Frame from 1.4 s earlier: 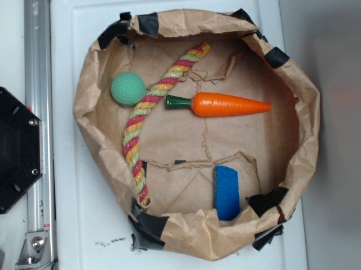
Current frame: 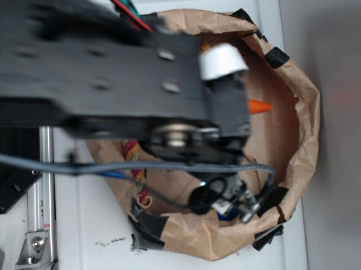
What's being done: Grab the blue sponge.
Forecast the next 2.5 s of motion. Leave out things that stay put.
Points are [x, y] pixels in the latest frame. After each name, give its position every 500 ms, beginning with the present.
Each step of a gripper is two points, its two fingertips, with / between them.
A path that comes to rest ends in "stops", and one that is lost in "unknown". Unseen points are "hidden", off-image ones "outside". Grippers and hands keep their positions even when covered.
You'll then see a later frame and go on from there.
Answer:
blue sponge: [227, 194] [227, 194] [224, 194] [210, 183] [213, 145] [228, 138]
black robot gripper: [178, 155]/[231, 151] [195, 169]/[242, 166] [207, 179]/[242, 179] [202, 168]/[228, 179] [204, 129]/[228, 147] [220, 115]/[251, 141]

